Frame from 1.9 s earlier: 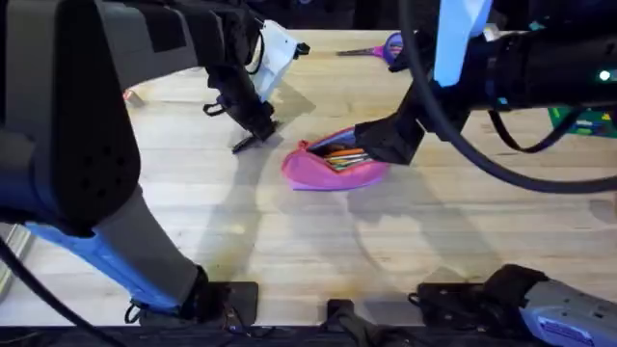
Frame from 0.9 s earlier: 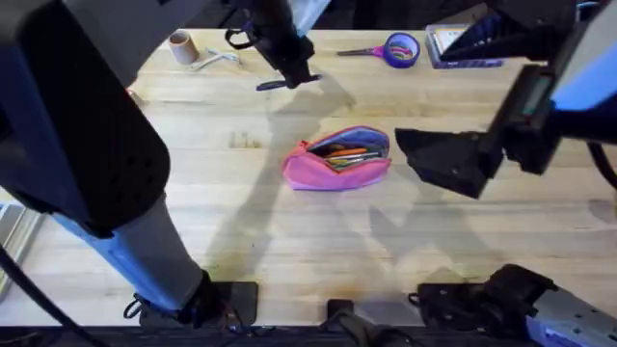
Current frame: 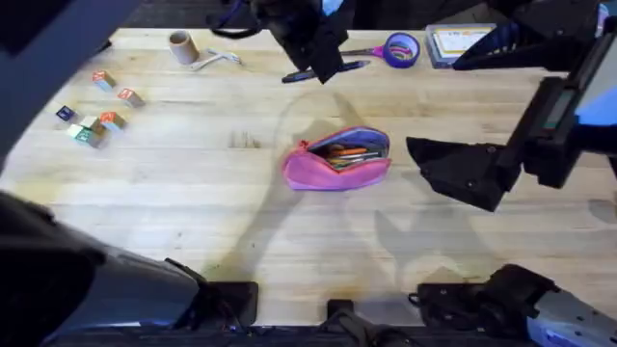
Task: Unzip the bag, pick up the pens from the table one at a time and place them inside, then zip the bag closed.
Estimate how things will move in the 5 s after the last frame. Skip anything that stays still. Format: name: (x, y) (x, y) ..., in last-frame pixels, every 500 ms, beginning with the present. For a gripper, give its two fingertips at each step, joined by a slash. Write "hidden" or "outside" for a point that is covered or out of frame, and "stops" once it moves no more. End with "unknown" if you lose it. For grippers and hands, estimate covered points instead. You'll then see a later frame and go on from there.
dark pen: (326, 71) (332, 104) (362, 126) (359, 137) (355, 147) (351, 157) stops
robot's left gripper: (328, 69)/(329, 69) (335, 101)/(335, 101) (365, 125)/(365, 125) (352, 146)/(352, 146) (350, 152)/(350, 152) (344, 156)/(357, 169) (334, 150)/(364, 179) (327, 105)/(363, 138) (267, 61)/(305, 91) (261, 65)/(298, 95) (251, 68)/(287, 102)
robot's right gripper: (407, 136)/(452, 64) (422, 143)/(469, 68) (434, 145)/(486, 67) (434, 145)/(486, 67) (434, 145)/(486, 67) (434, 145)/(486, 67) (434, 147)/(485, 70) (434, 148)/(485, 70) (443, 147)/(499, 76) (446, 166)/(497, 98) (447, 169)/(497, 101)

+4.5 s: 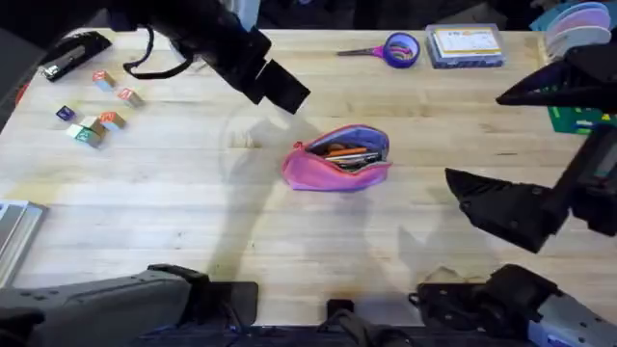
robot's left gripper: (261, 65)/(298, 95) (251, 68)/(287, 102) (260, 115)/(265, 163) (254, 102)/(250, 151) (260, 116)/(249, 157) (271, 137)/(263, 176) (271, 136)/(267, 173) stops
robot's right gripper: (446, 166)/(497, 98) (447, 169)/(497, 101) (448, 173)/(497, 106) (445, 160)/(498, 97) (409, 128)/(462, 80) (357, 112)/(404, 80) (303, 126)/(344, 105) (271, 133)/(311, 115) (270, 140)/(309, 121) (280, 148)/(313, 134) (297, 146)/(297, 146)

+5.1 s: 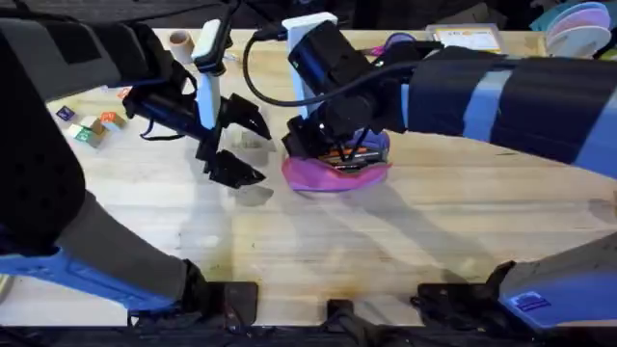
robot's left gripper: (271, 137)/(267, 173) (271, 137)/(267, 173) (275, 129)/(273, 166) (288, 128)/(286, 165) (304, 127)/(302, 161) (307, 144)/(307, 144) stops
robot's right gripper: (297, 146)/(297, 146) (294, 137)/(295, 137) (297, 130)/(297, 130) (298, 121)/(298, 121) (298, 121)/(298, 121) (299, 120)/(299, 120) (317, 122)/(318, 122) (334, 123)/(335, 123) (365, 120)/(365, 120) (405, 115)/(405, 115) (418, 135)/(418, 135)

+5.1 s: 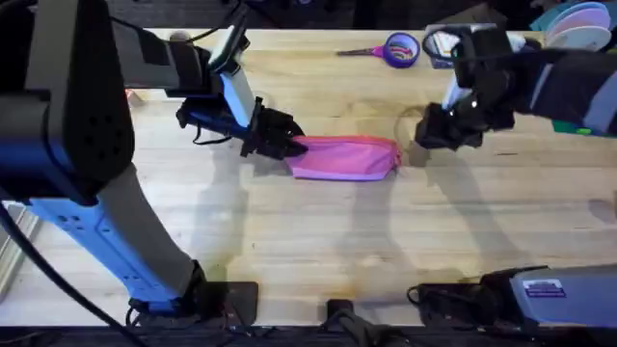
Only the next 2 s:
robot's left gripper: (308, 144)/(308, 144) (308, 145)/(308, 145) (308, 145)/(308, 145) (309, 128)/(306, 163) (288, 111)/(287, 152)
robot's right gripper: (425, 142)/(425, 142) (435, 129)/(448, 132) (444, 118)/(497, 128) (453, 125)/(509, 135) (452, 138)/(510, 143)

